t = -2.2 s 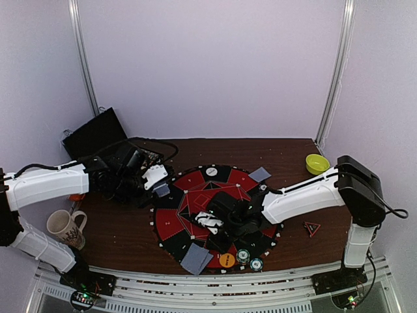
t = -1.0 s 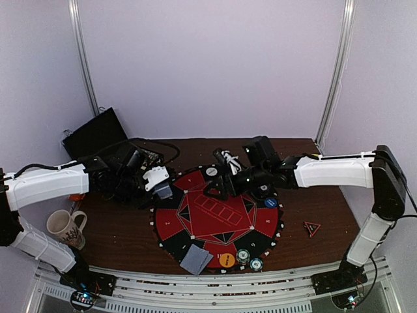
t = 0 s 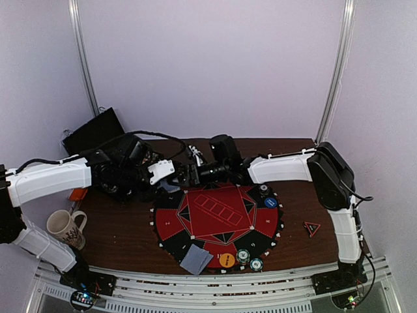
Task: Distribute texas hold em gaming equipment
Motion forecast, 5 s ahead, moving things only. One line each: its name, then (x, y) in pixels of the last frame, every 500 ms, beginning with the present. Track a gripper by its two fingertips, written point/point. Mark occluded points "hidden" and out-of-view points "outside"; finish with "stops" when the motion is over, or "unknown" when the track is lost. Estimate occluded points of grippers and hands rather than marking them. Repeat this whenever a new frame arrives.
blue-backed playing card: (168, 185) (172, 185) (183, 178) (195, 172) (205, 169) (191, 177) (180, 181) (178, 183) (175, 184) stops
right gripper: (167, 180)/(171, 186) (173, 182)/(175, 186) (187, 174)/(189, 178) (201, 168)/(203, 170) (213, 166)/(214, 168) (198, 173)/(200, 176) (187, 177)/(188, 179) (183, 178)/(185, 181) (181, 179)/(183, 181) stops

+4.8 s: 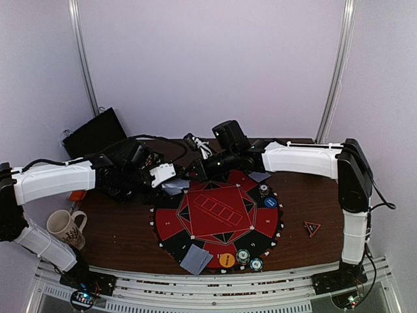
deck of blue-backed playing cards: (169, 188) (171, 190) (171, 194) (171, 196) (170, 199) (167, 211) (166, 221) (166, 228) (165, 234) stops
blue-backed playing card: (173, 184) (175, 184) (177, 187) (178, 188) (175, 193) (173, 206) (171, 216) (169, 222) (168, 227) stops
left gripper: (168, 185)/(166, 193) (169, 187)/(166, 195) (170, 190)/(166, 199) (172, 188)/(166, 203) (172, 188)/(166, 209) (170, 201)/(165, 222) (167, 210)/(163, 232) (165, 215)/(162, 238) (162, 219)/(159, 241) (158, 218)/(156, 239) (156, 219)/(154, 238)
right gripper: (180, 176)/(182, 179) (180, 176)/(182, 179) (182, 179)/(184, 182) (182, 181)/(184, 184) (180, 184)/(182, 187) (178, 202)/(180, 205) (176, 215)/(178, 218) (174, 219)/(176, 222) (172, 222)/(175, 225) stops

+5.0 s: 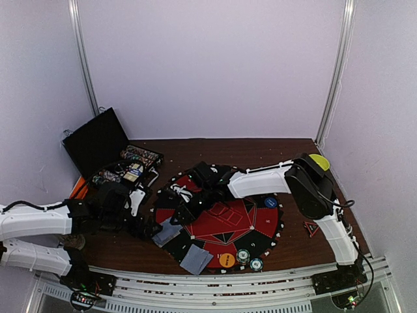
blue-backed playing card: (167, 230) (167, 228) (169, 221) (211, 182) (246, 157) (261, 160) (263, 164) (263, 164) (263, 164) (262, 165) (259, 170)
left gripper: (156, 218)/(154, 237) (156, 220)/(154, 239) (158, 222)/(155, 241) (165, 219)/(157, 235) (172, 219)/(159, 232) (176, 224)/(161, 234) (176, 227)/(161, 236) (176, 229)/(161, 238) (176, 230)/(161, 239) (174, 231)/(160, 239) (171, 230)/(159, 237)
right gripper: (170, 222)/(173, 225) (173, 219)/(175, 222) (172, 213)/(175, 215) (215, 174)/(217, 176) (250, 149)/(252, 152) (265, 153)/(267, 155) (267, 157)/(269, 159) (267, 157)/(269, 159) (267, 157)/(269, 159) (265, 158)/(268, 160) (262, 162)/(264, 164)

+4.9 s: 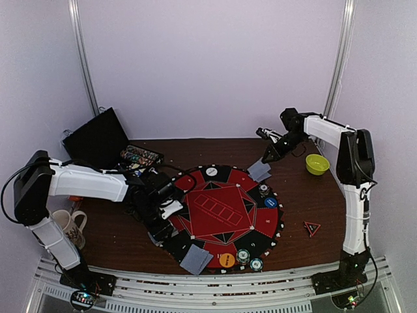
deck of blue-backed playing cards: (164, 233) (163, 228) (162, 226) (162, 226) (162, 226) (163, 223) (165, 211) (166, 204) (168, 208) (171, 219) (172, 223)
blue-backed playing card: (164, 232) (163, 228) (162, 226) (162, 226) (162, 225) (163, 222) (165, 210) (166, 204) (168, 207) (171, 219) (172, 222)
left gripper: (171, 231)/(159, 239) (169, 227)/(160, 235) (168, 226)/(160, 233) (168, 226)/(160, 233) (168, 225)/(160, 233) (168, 222)/(161, 230) (168, 210)/(163, 217) (168, 204)/(164, 211) (170, 207)/(166, 214) (172, 218)/(168, 225) (173, 221)/(169, 229)
right gripper: (261, 161)/(264, 163) (263, 164)/(265, 166) (263, 166)/(266, 168) (263, 168)/(267, 169) (262, 167)/(269, 168) (256, 165)/(264, 166) (212, 169)/(220, 174) (184, 178)/(190, 186) (177, 190)/(183, 196) (176, 204)/(182, 211) (179, 214)/(183, 222)

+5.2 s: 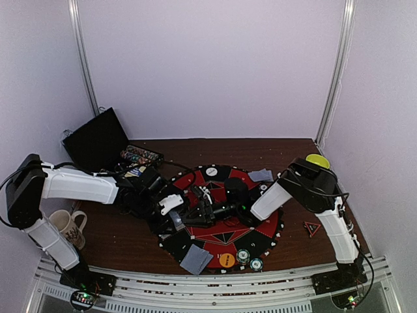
deck of blue-backed playing cards: (172, 222) (171, 221) (169, 222) (171, 225) (171, 226) (172, 223) (172, 219) (173, 214) (173, 210) stops
blue-backed playing card: (172, 221) (171, 220) (169, 221) (171, 224) (171, 225) (172, 222) (172, 218) (173, 213) (173, 209) stops
left gripper: (173, 220)/(169, 228) (171, 220)/(167, 228) (170, 221)/(167, 229) (173, 224)/(168, 232) (172, 224)/(168, 232) (172, 221)/(168, 229) (172, 218)/(168, 225) (173, 212)/(169, 220) (172, 208)/(169, 216) stops
right gripper: (181, 217)/(184, 225) (175, 213)/(178, 220) (174, 215)/(178, 221) (177, 217)/(181, 223) (184, 218)/(188, 225) (182, 214)/(186, 221) (179, 209)/(184, 216) (177, 202)/(183, 210) (175, 199)/(181, 206) (172, 203)/(177, 209) (174, 208)/(177, 212)

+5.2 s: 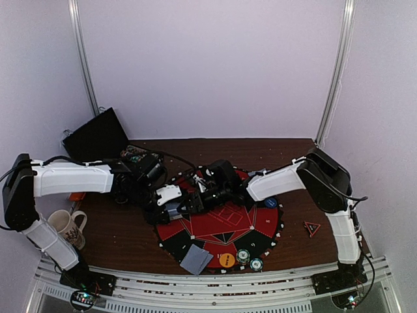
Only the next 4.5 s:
deck of blue-backed playing cards: (170, 212) (169, 213) (166, 210) (161, 202) (157, 197) (153, 192) (146, 188) stops
blue-backed playing card: (172, 210) (178, 208) (198, 187) (212, 173) hidden (216, 172) hidden (187, 199) (187, 196) hidden
left gripper: (169, 210)/(166, 218) (169, 211)/(165, 218) (167, 208)/(163, 216) (162, 200)/(159, 208) (157, 195)/(155, 203) (153, 191)/(150, 198) (147, 186)/(144, 193) stops
right gripper: (177, 209)/(179, 213) (184, 205)/(186, 208) (202, 185)/(204, 187) (207, 181)/(209, 183) (203, 189)/(206, 192) (208, 184)/(211, 186) (191, 203)/(194, 206) (186, 200)/(189, 203) (184, 198)/(187, 201) (182, 198)/(185, 201)

